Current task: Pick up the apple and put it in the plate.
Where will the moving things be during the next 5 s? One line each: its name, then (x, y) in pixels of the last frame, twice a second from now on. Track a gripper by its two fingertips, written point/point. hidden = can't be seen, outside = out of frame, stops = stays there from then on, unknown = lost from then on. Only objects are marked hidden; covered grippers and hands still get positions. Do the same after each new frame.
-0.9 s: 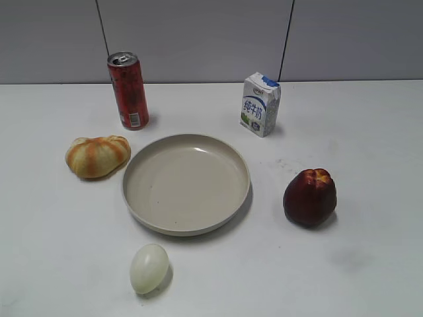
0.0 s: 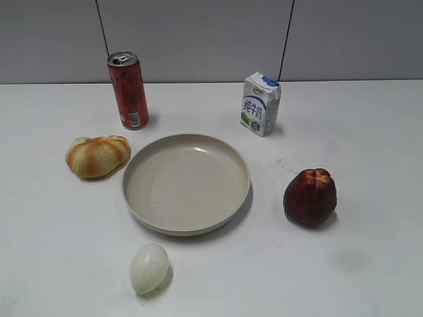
dark red apple: (310, 197) (310, 197) (310, 197) (310, 197) (261, 165) (220, 141) (217, 153) (214, 164) stops
robot's right gripper: outside (404, 141)/outside (302, 177)/(340, 163) (302, 198)/(333, 185) (273, 141)/(307, 134) (207, 141)/(237, 130) (200, 155)/(233, 142) (240, 75)/(282, 66) (404, 141)/outside outside outside

